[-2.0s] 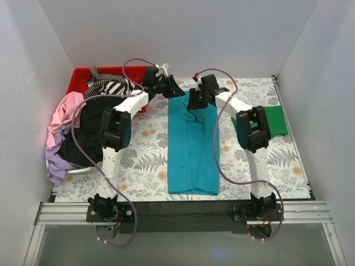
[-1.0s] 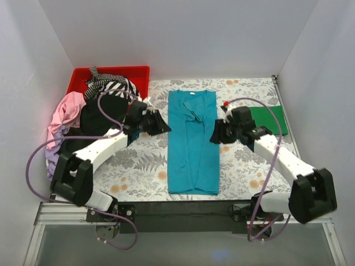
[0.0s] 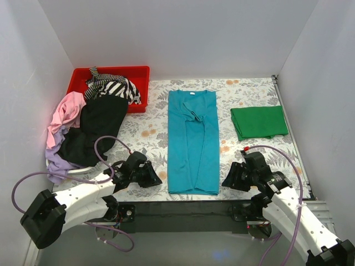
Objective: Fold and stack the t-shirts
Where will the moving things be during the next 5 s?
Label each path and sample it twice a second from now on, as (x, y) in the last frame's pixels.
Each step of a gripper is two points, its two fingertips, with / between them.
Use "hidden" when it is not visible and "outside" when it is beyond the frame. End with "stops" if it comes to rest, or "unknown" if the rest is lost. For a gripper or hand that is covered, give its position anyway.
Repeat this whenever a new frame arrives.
teal t-shirt: (193, 143) (193, 143) (193, 143) (193, 144) (193, 144) (192, 143) (192, 137) (192, 131) (193, 128) (193, 126) (192, 125)
robot's left gripper: (160, 183)/(162, 182) (168, 185)/(173, 183) (168, 188)/(180, 184) (170, 190)/(181, 186) (171, 193)/(171, 193) (172, 187)/(173, 187) (175, 171)/(175, 171) (173, 149)/(175, 148) (170, 137)/(171, 137) (168, 131)/(169, 131) (163, 130)/(172, 128)
robot's right gripper: (222, 184)/(230, 187) (219, 185)/(227, 188) (214, 185)/(222, 187) (213, 189)/(218, 189) (216, 190)/(216, 190) (213, 182)/(213, 182) (211, 166)/(211, 166) (212, 147)/(212, 147) (215, 137)/(215, 137) (213, 132)/(213, 132) (213, 124)/(222, 123)

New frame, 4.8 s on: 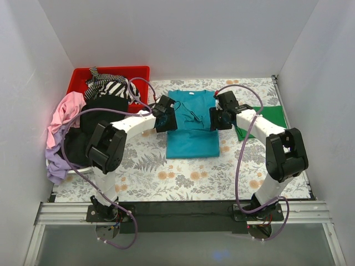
robot's left gripper: (165, 130)/(174, 128) (166, 129)/(182, 125) (171, 136)/(187, 132) (163, 131)/(178, 127) (160, 136)/(177, 131) (160, 156)/(175, 150) (167, 158)/(179, 151) (168, 157)/(179, 151) (169, 156)/(178, 152) (172, 154)/(174, 153) (170, 157)/(171, 157)
robot's right gripper: (211, 129)/(220, 129) (205, 123)/(215, 122) (202, 134)/(212, 133) (207, 132)/(217, 131) (212, 119)/(225, 117) (215, 149)/(229, 149) (214, 154)/(227, 156) (210, 149)/(220, 152) (211, 150)/(217, 152) (213, 153)/(214, 154) (216, 158)/(216, 158)

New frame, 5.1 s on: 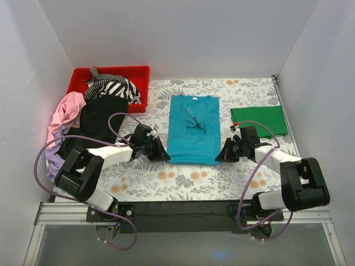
teal t-shirt: (194, 130) (193, 136) (193, 136) (193, 131) (192, 124) (192, 117) stops
robot's left gripper: (169, 159)/(170, 158) (166, 166)/(167, 165) (169, 144)/(170, 144) (172, 132)/(172, 132) (168, 115)/(169, 115) (166, 108)/(171, 105) (164, 98)/(171, 94) (173, 103)/(178, 98) (178, 108)/(183, 103) (179, 96)/(184, 92) (173, 98)/(179, 95)
robot's right gripper: (216, 159)/(216, 159) (218, 165)/(218, 165) (219, 145)/(219, 145) (213, 129)/(213, 129) (211, 114)/(211, 114) (208, 102)/(211, 103) (210, 92)/(216, 93) (203, 101)/(209, 102) (199, 103)/(205, 104) (201, 97)/(207, 98) (206, 91)/(213, 91)

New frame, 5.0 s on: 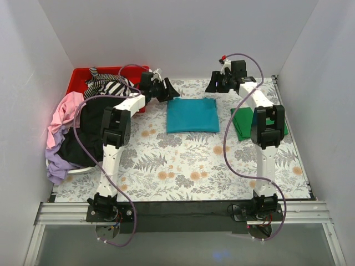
teal t-shirt: (192, 115) (192, 115) (192, 115) (192, 115) (191, 115) (190, 115) (174, 119) (189, 105) (224, 87) (249, 89) (255, 88)
robot's left gripper: (173, 98)/(179, 95) (176, 95)/(181, 92) (175, 110)/(181, 106) (172, 108)/(179, 104) (164, 112)/(176, 107) (162, 118)/(174, 112) (161, 119)/(173, 114) (157, 109)/(170, 104) (159, 108)/(172, 104) (162, 113)/(174, 109) (163, 116)/(175, 111)
robot's right gripper: (206, 91)/(213, 91) (205, 100)/(212, 100) (208, 108)/(215, 109) (213, 102)/(224, 103) (211, 111)/(220, 113) (200, 114)/(209, 116) (190, 123)/(190, 123) (206, 96)/(206, 96) (243, 84)/(243, 84) (268, 86)/(268, 86) (264, 84)/(277, 86)

